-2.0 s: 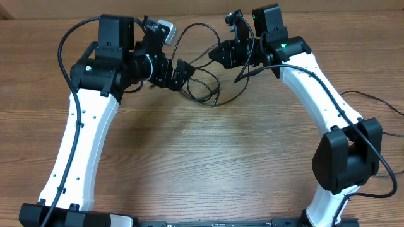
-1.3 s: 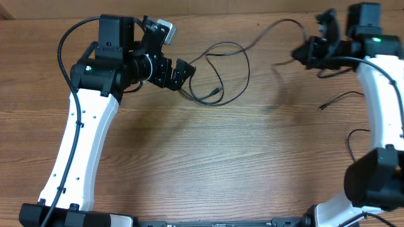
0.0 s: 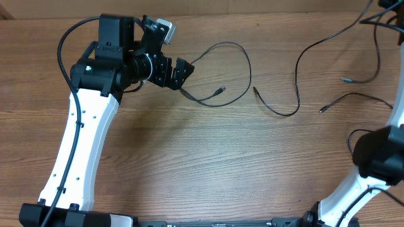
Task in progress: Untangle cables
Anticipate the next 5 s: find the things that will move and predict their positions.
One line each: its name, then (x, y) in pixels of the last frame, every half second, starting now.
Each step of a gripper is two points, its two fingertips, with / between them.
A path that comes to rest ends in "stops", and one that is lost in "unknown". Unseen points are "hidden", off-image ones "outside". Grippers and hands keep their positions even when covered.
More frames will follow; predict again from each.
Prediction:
black cable with silver plug: (328, 63) (309, 73) (312, 58) (308, 56) (304, 57) (304, 57) (304, 57) (304, 57) (304, 57) (302, 55) (300, 54)
robot's left gripper: (164, 57)/(193, 69) (164, 58)/(193, 67) (164, 54)/(193, 63) (164, 57)/(193, 64) (164, 57)/(193, 65) (163, 64)/(192, 71) (159, 63)/(189, 72) stops
robot's right gripper: outside (353, 24)/(353, 24) outside (332, 17)/(360, 20) outside (296, 32)/(325, 55) (309, 83)/(340, 109) (273, 97)/(291, 122) (274, 99)/(282, 109) (285, 96)/(288, 100) (277, 91)/(293, 112)

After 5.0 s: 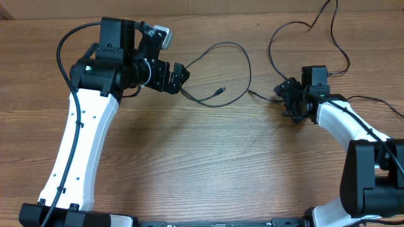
black cable with silver plug: (300, 54) (302, 50) (306, 40) (310, 38) stops
robot's left gripper: (158, 65)/(188, 75) (158, 65)/(188, 75) (156, 64)/(186, 75) (155, 64)/(186, 74) (155, 65)/(186, 75) (131, 74)/(165, 77) (137, 85)/(168, 86) (134, 82)/(165, 81) (118, 86)/(149, 83) stops
robot's right gripper: (278, 92)/(292, 111) (271, 101)/(273, 103) (317, 20)/(317, 20) (302, 48)/(315, 52) (304, 13)/(337, 21) (224, 63)/(250, 77) (214, 92)/(237, 78) (197, 112)/(204, 86) (196, 115)/(201, 89) (197, 104)/(197, 103) (197, 106)/(200, 97)

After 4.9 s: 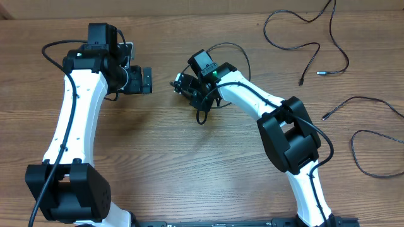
short black USB cable: (214, 78) (214, 78) (214, 78) (214, 78) (211, 81) (211, 81) (211, 80) (211, 79) (212, 79) (234, 65) (264, 81)
robot's right gripper: (198, 103)/(199, 102) (187, 109)/(195, 89) (182, 109)/(191, 91) (182, 105)/(188, 94) (186, 101)/(186, 101) (181, 107)/(191, 90) (184, 105)/(194, 87) (186, 103)/(193, 89) (190, 99)/(190, 99) (234, 45)/(234, 45) (370, 22)/(370, 22)

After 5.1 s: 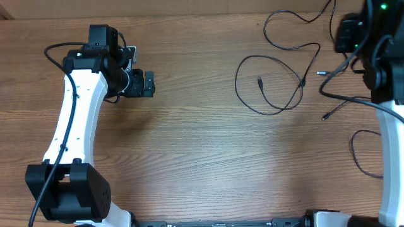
short black USB cable: (273, 88) (273, 88) (273, 88) (272, 88) (266, 88) (260, 95) (263, 96) (263, 96) (263, 98) (264, 97) (283, 93)
robot's right gripper: (339, 25)/(355, 23) (284, 73)/(311, 85) (257, 103)/(278, 88) (252, 114)/(268, 96) (256, 110)/(256, 110) (248, 108)/(248, 108) (244, 98)/(260, 82) (232, 120)/(246, 99) (233, 107)/(233, 107) (240, 79)/(240, 79) (353, 25)/(353, 25)

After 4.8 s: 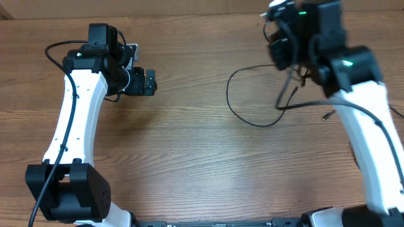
short black USB cable: (265, 93) (303, 93) (331, 99) (338, 109) (309, 108) (309, 107) (306, 108) (302, 103) stops
robot's left gripper: (123, 87)/(154, 85) (124, 89)/(155, 87) (128, 90)/(158, 88) (132, 90)/(161, 88) stops
robot's right gripper: (281, 39)/(281, 39) outside outside (381, 45)/(381, 45) (252, 66)/(252, 66) (249, 86)/(249, 86) (246, 111)/(266, 105) (334, 29)/(376, 30) (335, 85)/(364, 100) (351, 103)/(379, 120) (341, 118)/(354, 126)

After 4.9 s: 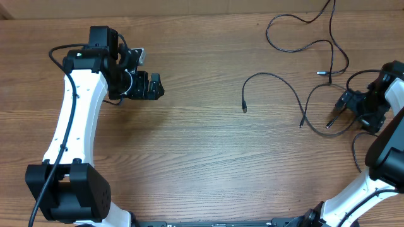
short black USB cable: (304, 103) (295, 97) (276, 95) (265, 97) stops
long black cable: (374, 138) (369, 135) (363, 131) (360, 129) stops
robot's left gripper: (132, 92)/(161, 91) (132, 92)/(161, 91) (132, 93)/(161, 91) (129, 94)/(159, 93) (119, 61)/(158, 71) (73, 110)/(124, 114) (88, 96)/(133, 100) (107, 121)/(149, 136) (115, 148)/(150, 163) stops
robot's right gripper: (337, 112)/(362, 128) (334, 116)/(335, 116) (287, 95)/(289, 95) (245, 105)/(271, 98) (282, 98)/(321, 88) (305, 133)/(349, 124) (294, 117)/(333, 109) (307, 129)/(350, 122) (298, 135)/(339, 127) (298, 134)/(339, 126) (300, 105)/(343, 98)

